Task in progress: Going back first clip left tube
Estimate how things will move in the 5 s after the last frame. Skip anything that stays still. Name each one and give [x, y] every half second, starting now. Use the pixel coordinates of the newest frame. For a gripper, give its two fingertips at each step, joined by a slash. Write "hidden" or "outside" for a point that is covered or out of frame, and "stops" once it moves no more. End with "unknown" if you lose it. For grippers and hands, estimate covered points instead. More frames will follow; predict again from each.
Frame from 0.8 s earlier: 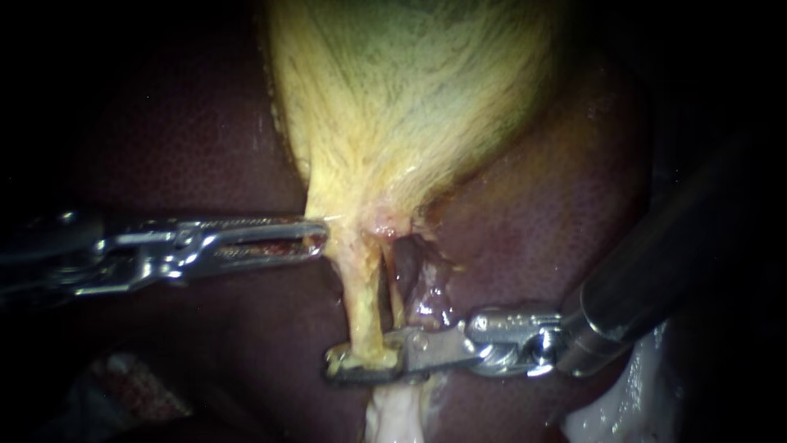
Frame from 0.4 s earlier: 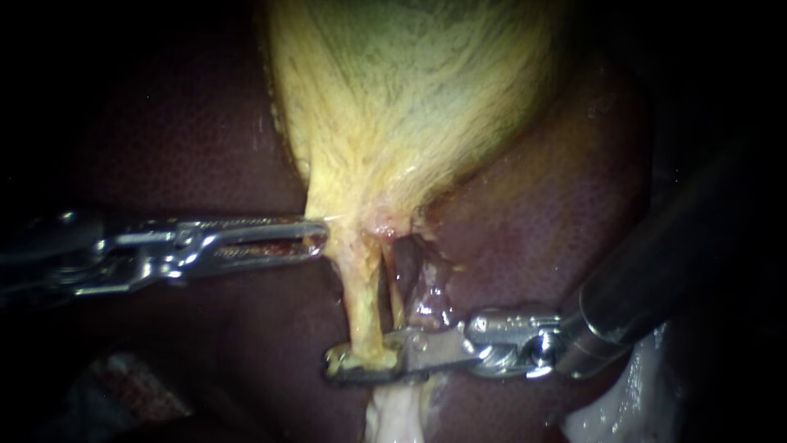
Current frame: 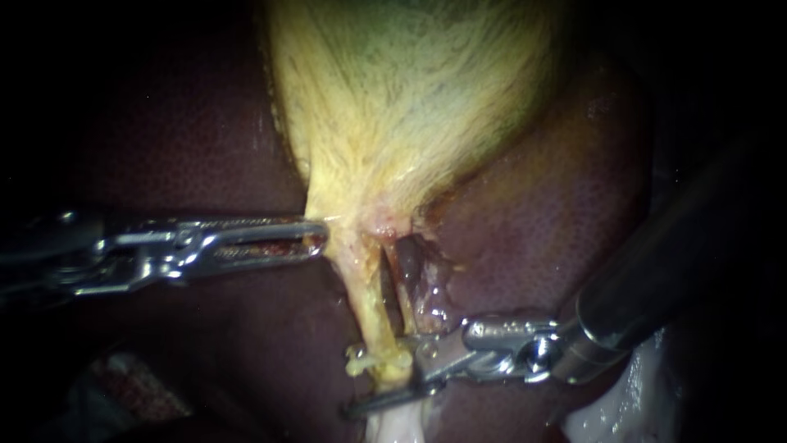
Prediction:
pale plastic surgical clip: [378, 362] [375, 342] [363, 345] [356, 350] [365, 358] [367, 362] [367, 355] [369, 349] [370, 345] [365, 337] [354, 332]
right gripper: [349, 349]/[343, 411] [348, 328]/[344, 395] [337, 334]/[335, 402] [327, 340]/[330, 410] [336, 347]/[332, 413] [339, 350]/[328, 411] [340, 345]/[329, 404] [342, 339]/[333, 400] [343, 334]/[335, 396] [338, 325]/[330, 390] [326, 320]/[322, 387]

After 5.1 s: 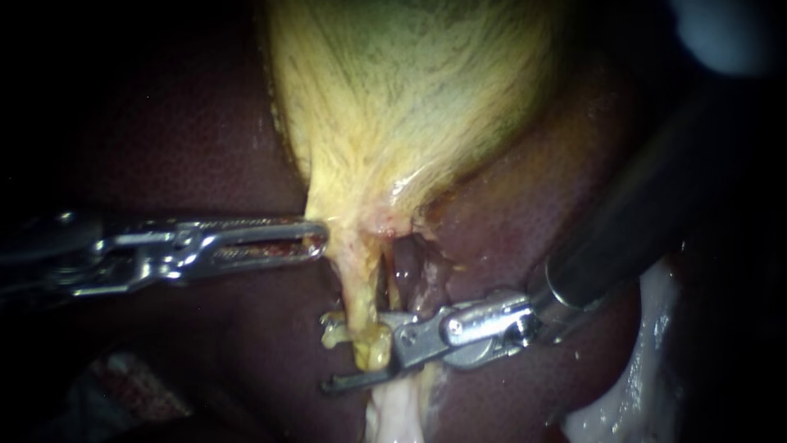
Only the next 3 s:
pale plastic surgical clip: [353, 331] [373, 340] stops
left gripper: [327, 228]/[323, 246] [327, 228]/[323, 246] [324, 229]/[322, 247] [324, 229]/[322, 247] [326, 229]/[322, 247] [328, 227]/[324, 245] [345, 222]/[341, 240]
right gripper: [323, 320]/[321, 386] [336, 311]/[328, 377] [359, 308]/[350, 370] [402, 293]/[391, 357] [446, 258]/[435, 332] [475, 249]/[470, 330] [483, 249]/[480, 332]

